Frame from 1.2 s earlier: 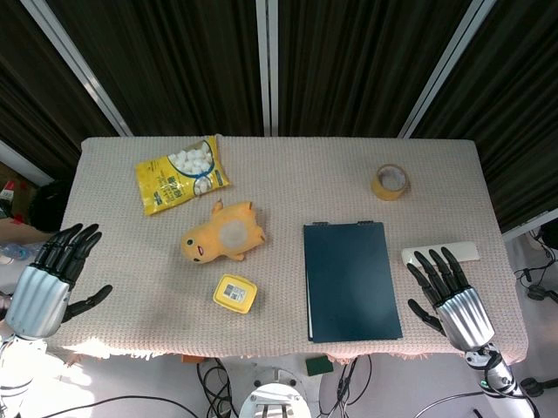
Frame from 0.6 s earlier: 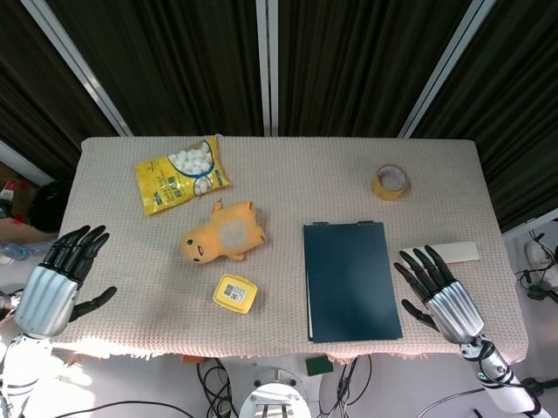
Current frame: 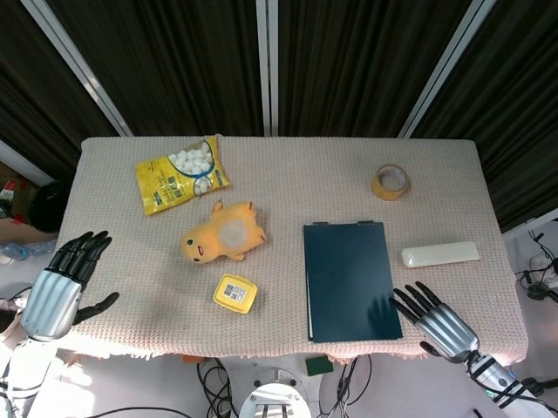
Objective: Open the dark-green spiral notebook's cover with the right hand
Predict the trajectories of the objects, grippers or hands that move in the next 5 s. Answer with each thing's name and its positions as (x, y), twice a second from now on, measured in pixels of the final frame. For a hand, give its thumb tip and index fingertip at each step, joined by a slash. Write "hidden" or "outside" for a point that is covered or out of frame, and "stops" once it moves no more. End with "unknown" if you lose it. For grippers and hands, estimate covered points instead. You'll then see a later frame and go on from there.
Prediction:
dark-green spiral notebook: (350, 282) (350, 282) (350, 282) (349, 280) (348, 279) (347, 277) (345, 276) (344, 262) (341, 234) (340, 228) (342, 234)
left robot hand: (118, 294)/(111, 239) (113, 302)/(105, 247) (114, 300)/(106, 246) (109, 296)/(97, 241) (106, 295)/(93, 240) (104, 293)/(90, 238) (97, 289)/(82, 233) (86, 281)/(69, 223) (80, 275)/(63, 217) (81, 276)/(64, 218) (78, 279)/(62, 221)
right robot hand: (421, 343)/(391, 300) (409, 346)/(378, 307) (401, 341)/(377, 311) (394, 334)/(375, 310) (391, 330)/(381, 314) (388, 318)/(381, 304) (373, 273)/(369, 260) (359, 196)/(358, 181) (360, 151)/(363, 125) (358, 149)/(365, 107) (378, 173)/(387, 128)

